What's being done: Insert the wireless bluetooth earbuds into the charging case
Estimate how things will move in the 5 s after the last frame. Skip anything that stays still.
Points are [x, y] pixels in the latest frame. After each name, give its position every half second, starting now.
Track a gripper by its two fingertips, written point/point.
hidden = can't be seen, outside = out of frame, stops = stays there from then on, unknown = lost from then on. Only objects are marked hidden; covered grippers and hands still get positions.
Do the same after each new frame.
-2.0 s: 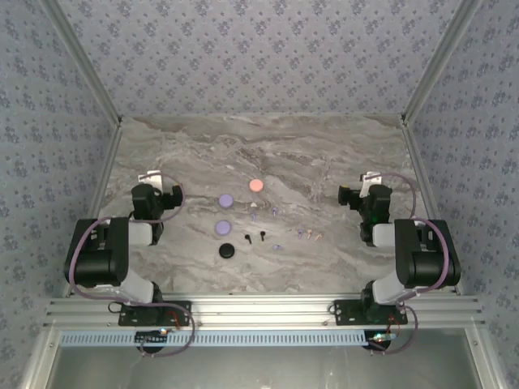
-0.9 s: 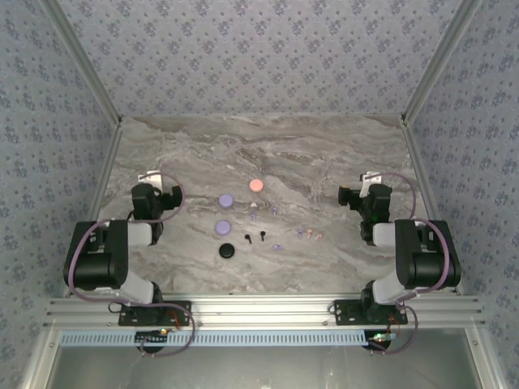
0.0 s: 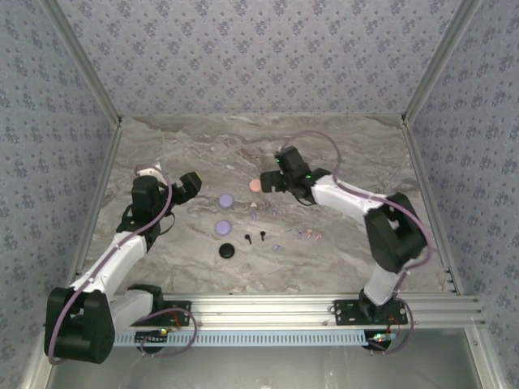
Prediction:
pink round charging case: [256, 186] [256, 186] hidden hidden hidden hidden hidden hidden [276, 173] [270, 173] [266, 177]
robot's left gripper: [175, 186]/[196, 176] [176, 188]/[197, 178] [176, 191]/[197, 180] [177, 191]/[198, 180] [178, 191]/[199, 181] [178, 192]/[199, 182] [178, 193]/[199, 182] [182, 191]/[203, 182] [206, 171]/[222, 167] [240, 173]/[251, 176] [252, 178]/[261, 179]
robot's right gripper: [268, 180]/[295, 177] [251, 177]/[277, 174] [252, 186]/[276, 181] [259, 187]/[276, 184] [262, 186]/[277, 184] [266, 185]/[281, 182] [270, 184]/[285, 180] [272, 182]/[284, 177] [274, 178]/[284, 169] [269, 180]/[277, 167] [263, 185]/[270, 172]

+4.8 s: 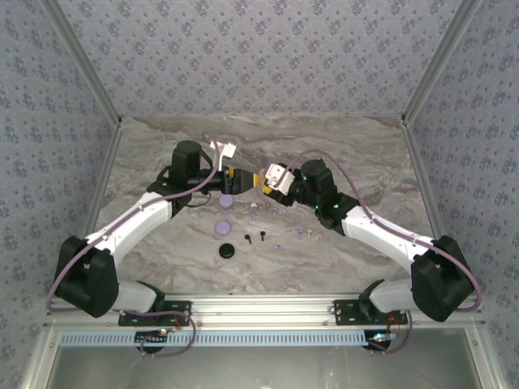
pink round charging case: [267, 176] [265, 177] [265, 178] [259, 174] [263, 169] [262, 168] [261, 167] [255, 167] [252, 169] stops
robot's left gripper: [248, 177]/[259, 179] [258, 178]/[263, 179] [261, 179]/[263, 180] [254, 174]/[256, 175] [258, 168]/[260, 170] [257, 168]/[259, 170] [256, 169]/[258, 171] [251, 172]/[253, 174] [247, 172]/[249, 176] stops
robot's right gripper: [264, 185]/[271, 171] [262, 187]/[268, 173] [262, 190]/[270, 173] [275, 186]/[292, 159] [269, 176]/[283, 153] [267, 167]/[280, 146] [267, 158]/[281, 138] [288, 157]/[307, 144] [313, 214]/[332, 215] [311, 229]/[323, 230] [307, 230]/[315, 230]

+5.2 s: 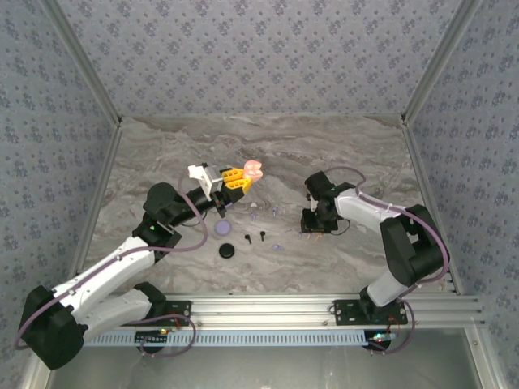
pink round charging case: [252, 172] [252, 172] [252, 172] [257, 174] [260, 176] stops
pink earbud: [309, 233] [309, 233] [308, 232] hidden [294, 166] [279, 168] [264, 171] [262, 172] [261, 174] stops
robot's left gripper: [247, 175]/[249, 178] [247, 175]/[249, 179] [247, 175]/[249, 179] [251, 177]/[253, 180] [257, 178]/[258, 181] stops
robot's right gripper: [306, 230]/[314, 231] [307, 232]/[313, 232] [308, 231]/[313, 231] [312, 211]/[317, 211] [302, 172]/[307, 169] [278, 165]/[282, 161] [262, 167]/[265, 163] [260, 168]/[264, 164] [259, 170]/[263, 166] stops

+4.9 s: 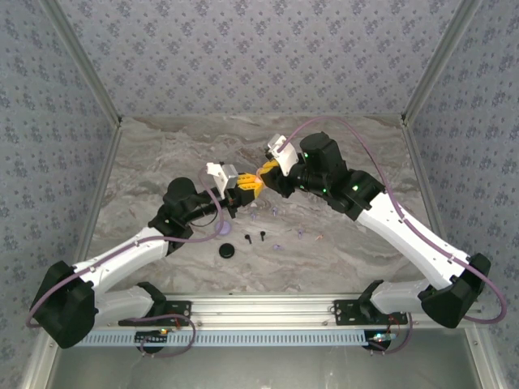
pink round charging case: [262, 178] [263, 177] [263, 177] [263, 176] [259, 166] [240, 155] stops
pink earbud: [260, 177] [260, 177] [260, 178] [259, 177] [257, 168] [237, 158] stops
robot's left gripper: [258, 180]/[260, 183] [259, 180]/[261, 182] [259, 178]/[261, 181] [260, 178]/[261, 181] [255, 168]/[256, 171] [235, 159]/[238, 162] stops
robot's right gripper: [261, 173]/[265, 168] [263, 173]/[267, 168] [263, 175]/[267, 170] [260, 177]/[269, 168] [284, 158]/[299, 149] [308, 211]/[323, 212] [312, 230]/[328, 233] [312, 233]/[324, 236] stops

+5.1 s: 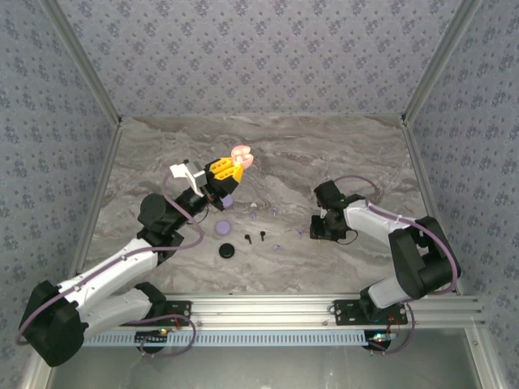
pink round charging case: [242, 157] [242, 158] [242, 159] [244, 161] [253, 156] stops
pink earbud: [238, 160] [238, 161] [238, 162] [241, 164] [249, 158] stops
pink earbud: hidden hidden hidden hidden hidden [271, 152] [264, 150] [262, 150] stops
robot's left gripper: [237, 162]/[239, 164] [237, 162]/[239, 165] [237, 162]/[239, 165] [239, 165]/[241, 168] [248, 159]/[250, 162] stops
robot's right gripper: [315, 235]/[323, 236] [316, 235]/[323, 235] [318, 235]/[323, 235] [315, 205]/[320, 206] [303, 160]/[307, 159] [272, 150]/[275, 148] [263, 149]/[266, 146] [259, 151]/[262, 148] stops

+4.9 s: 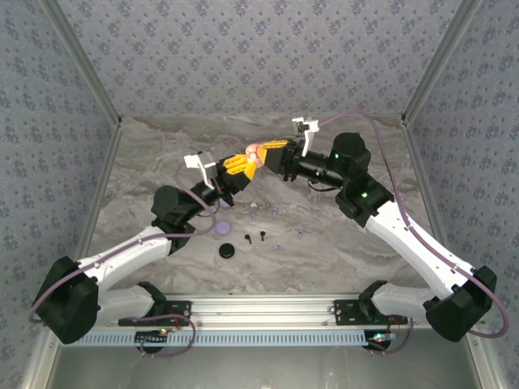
pink earbud: [258, 151] [258, 151] [259, 153] [261, 157] [261, 157] [261, 158] [262, 160] [262, 161] [262, 162] stops
robot's right gripper: [259, 150]/[261, 148] [257, 150]/[260, 148] [262, 151]/[265, 149] [267, 153]/[270, 151] [269, 153]/[272, 151] [270, 151]/[272, 150] [268, 152]/[270, 151] [266, 154]/[268, 153] [267, 157]/[270, 156] [270, 158]/[272, 157] [267, 160]/[269, 160]

